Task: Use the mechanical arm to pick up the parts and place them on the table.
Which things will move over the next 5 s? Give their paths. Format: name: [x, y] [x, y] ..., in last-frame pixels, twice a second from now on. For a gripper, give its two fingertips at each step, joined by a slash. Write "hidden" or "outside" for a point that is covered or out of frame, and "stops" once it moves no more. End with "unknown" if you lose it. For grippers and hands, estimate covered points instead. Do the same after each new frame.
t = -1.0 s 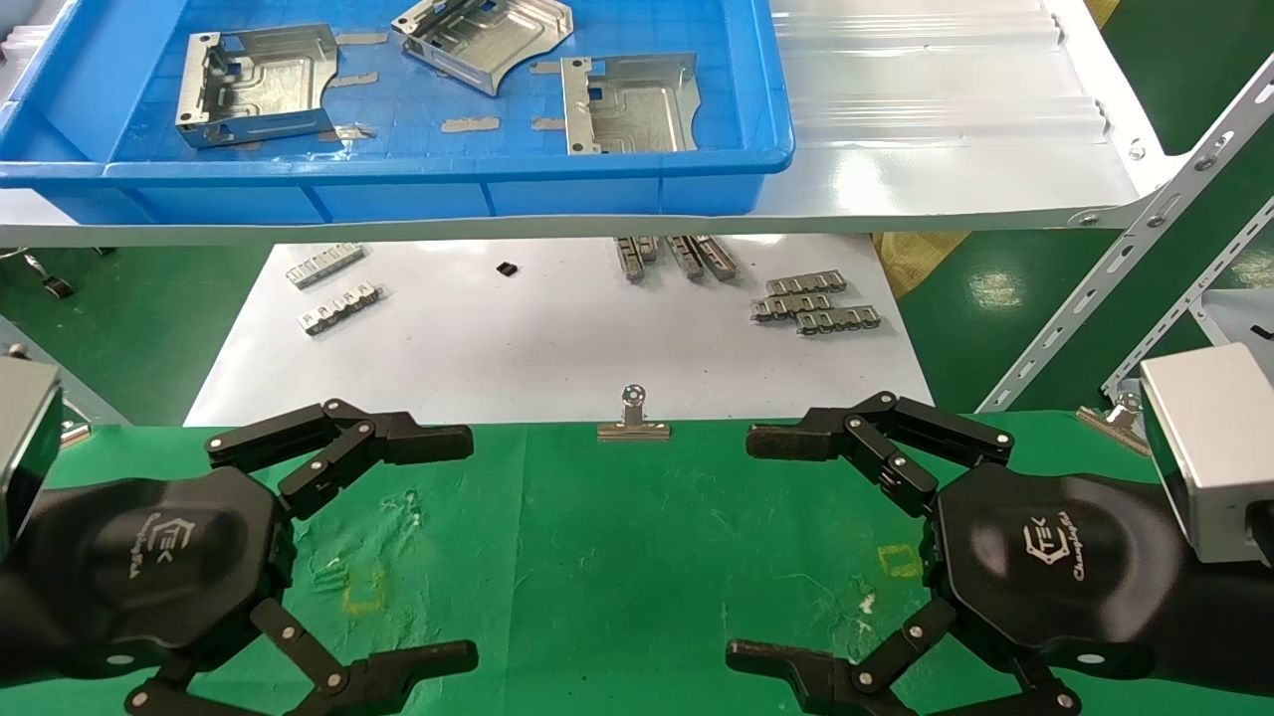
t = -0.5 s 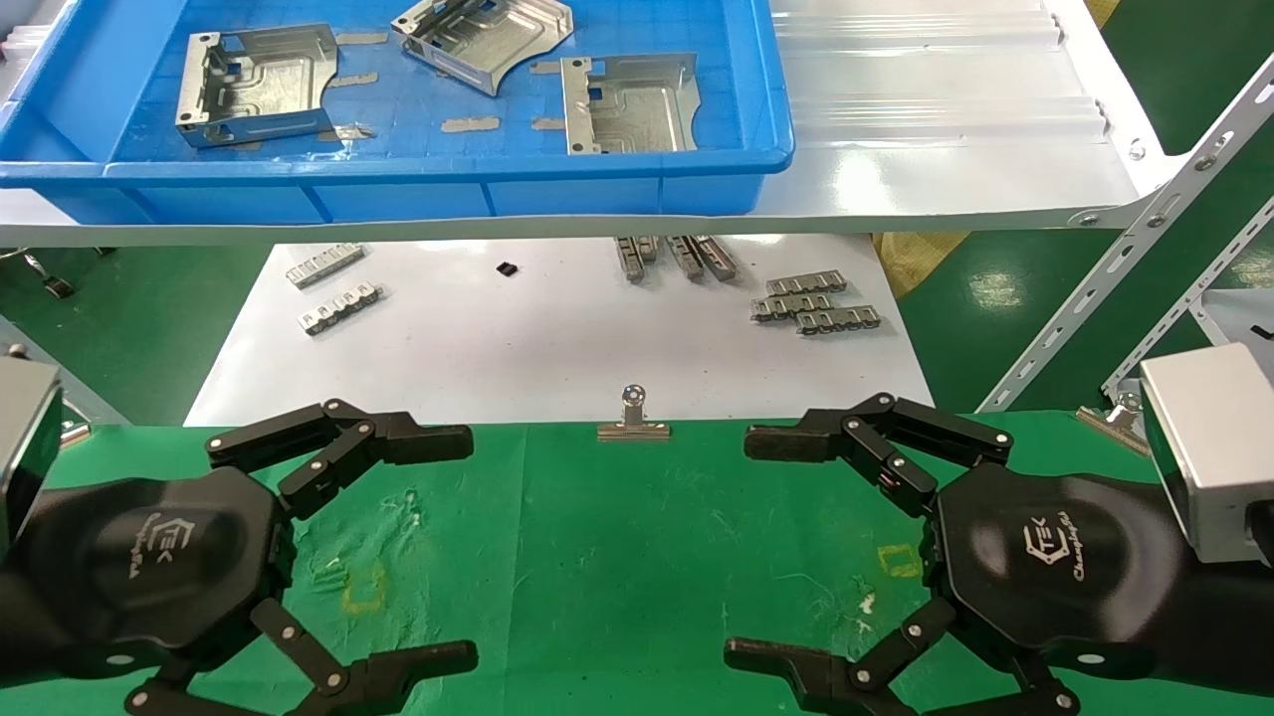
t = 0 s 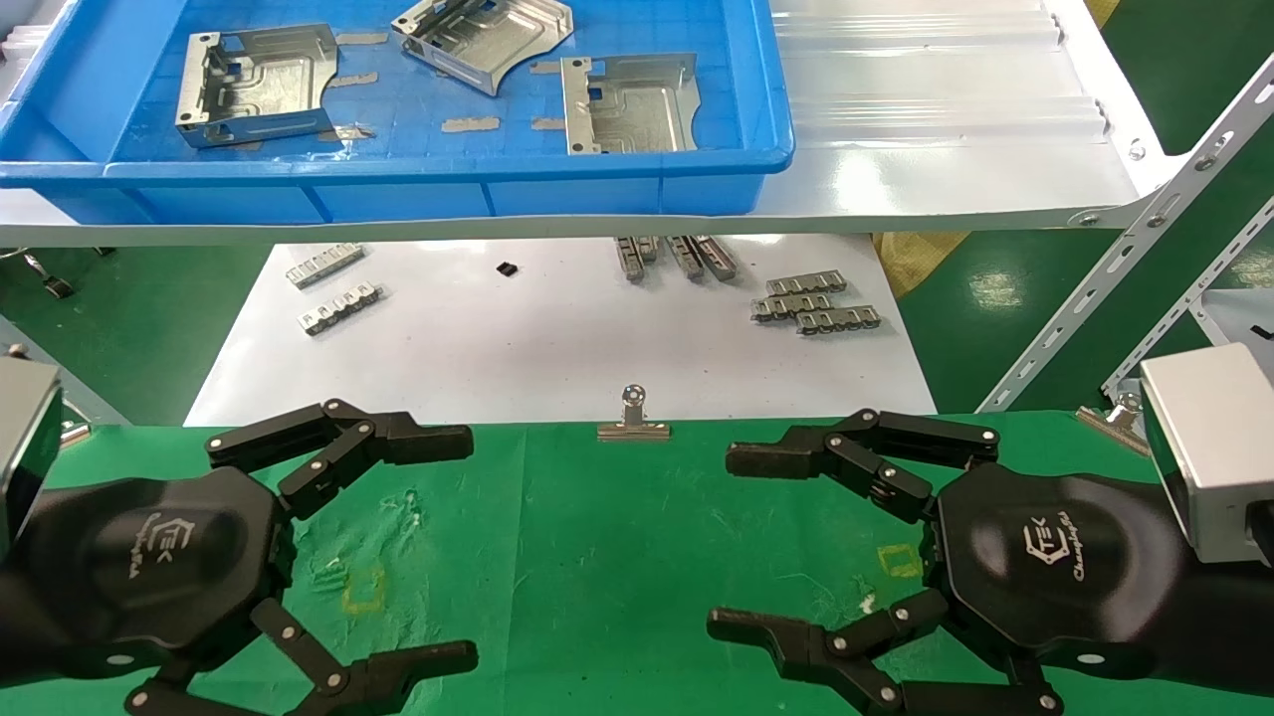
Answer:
silver metal bracket: [484, 34] [484, 34] [484, 34] [484, 34] [484, 34] [484, 34] [484, 34] [488, 14] [508, 0] [583, 57] [528, 212]
robot's left gripper: [470, 628]/[466, 452] [473, 615]/[466, 442] [528, 257]/[487, 142] outside outside outside outside outside outside outside [514, 148]/[510, 128]
robot's right gripper: [728, 636]/[734, 462] [709, 585]/[713, 498] [705, 551]/[706, 528] [705, 545]/[705, 534] [705, 545]/[705, 534] [705, 560]/[708, 519] [715, 605]/[720, 483] [735, 649]/[740, 454] [743, 661]/[747, 446] stops

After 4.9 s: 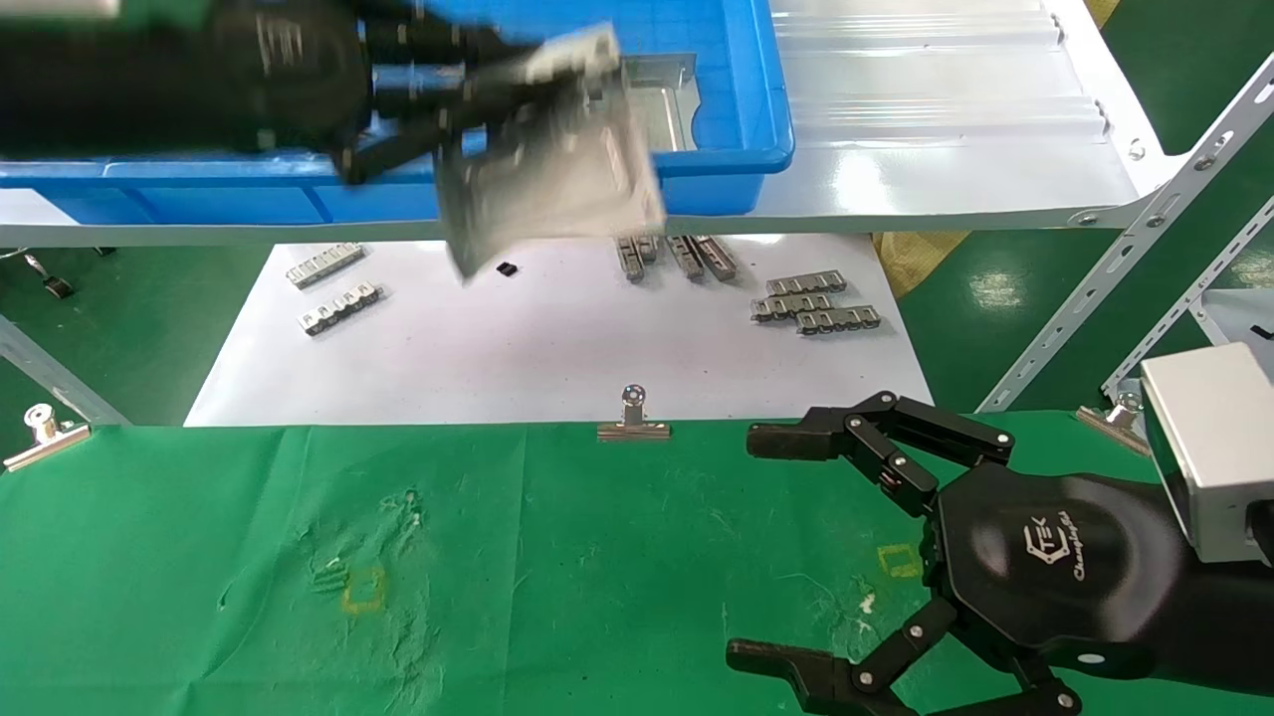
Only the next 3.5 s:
silver metal bracket: [549, 157] [440, 429] [373, 609] [372, 624] [372, 613] stops
robot's left gripper: [539, 88]/[534, 68] [429, 431]/[430, 415] [404, 546]/[406, 531] [395, 559]/[398, 544] [396, 531]/[399, 496] [381, 556]/[379, 482] [397, 560]/[392, 462] [436, 549]/[425, 441]

